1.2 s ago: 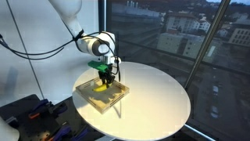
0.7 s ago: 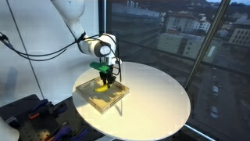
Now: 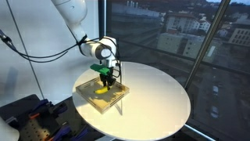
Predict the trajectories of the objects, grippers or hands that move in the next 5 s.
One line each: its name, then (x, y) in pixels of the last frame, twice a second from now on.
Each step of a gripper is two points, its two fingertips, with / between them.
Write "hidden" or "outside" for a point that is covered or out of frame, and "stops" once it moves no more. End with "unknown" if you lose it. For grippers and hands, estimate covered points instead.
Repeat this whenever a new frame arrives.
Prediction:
yellow banana: (104, 90) (106, 93) (108, 97) stops
gripper: (109, 90)/(105, 88) (109, 91)/(104, 88) (111, 90)/(103, 86) (111, 90)/(103, 86) (112, 88)/(104, 84) (113, 86)/(104, 82) (111, 84)/(103, 80) (110, 82)/(101, 78) (108, 79)/(99, 75) (107, 76)/(97, 71) (106, 74)/(96, 69)

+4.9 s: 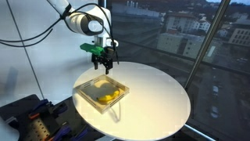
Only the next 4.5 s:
gripper: (106, 74)/(97, 70) (106, 72)/(96, 67) (105, 69)/(94, 65) (103, 67)/(93, 62) (102, 64)/(92, 60) (100, 62)/(90, 58) (97, 60)/(87, 55) (94, 58)/(84, 53) stops

